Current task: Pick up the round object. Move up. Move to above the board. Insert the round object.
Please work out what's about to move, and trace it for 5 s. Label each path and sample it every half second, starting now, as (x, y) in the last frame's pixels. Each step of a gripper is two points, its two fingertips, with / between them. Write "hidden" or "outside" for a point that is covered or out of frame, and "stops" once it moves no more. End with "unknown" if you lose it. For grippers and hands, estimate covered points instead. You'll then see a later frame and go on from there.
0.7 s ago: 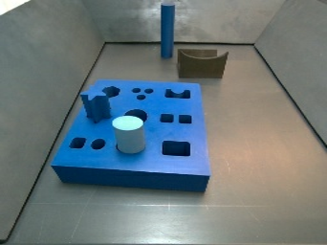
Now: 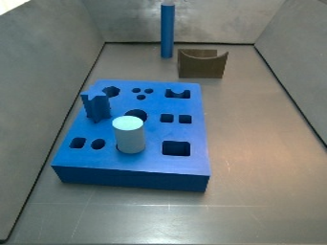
tall blue cylinder: (167, 31) (168, 31) (169, 31) (169, 31) (169, 27) (167, 17) (161, 7) (154, 3) (151, 5) (153, 9) (156, 13)
gripper: (185, 1)/(154, 1) (186, 13)/(157, 12) (177, 21)/(165, 21) (177, 21)/(164, 21) (176, 21)/(164, 20) (176, 2)/(163, 2) outside outside outside outside outside

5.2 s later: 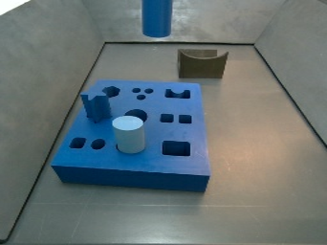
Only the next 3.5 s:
tall blue cylinder: (157, 14) (144, 24) (134, 36) (132, 57) (130, 72) (131, 79) (132, 94) (129, 104)
blue board with holes: (137, 131) (137, 131) (137, 131) (137, 131) (137, 131) (138, 131) (136, 136) (134, 139)
blue star peg: (97, 107) (97, 107) (97, 107) (97, 107) (97, 107) (97, 107) (94, 110) (92, 114)
light blue oval peg: (129, 135) (129, 135) (129, 135) (129, 135) (129, 135) (129, 135) (127, 140) (124, 144)
gripper: outside outside (153, 7)/(123, 6) (155, 43)/(129, 42) (142, 61)/(118, 60) (146, 64)/(121, 63) (146, 83)/(122, 82) (146, 102)/(123, 101)

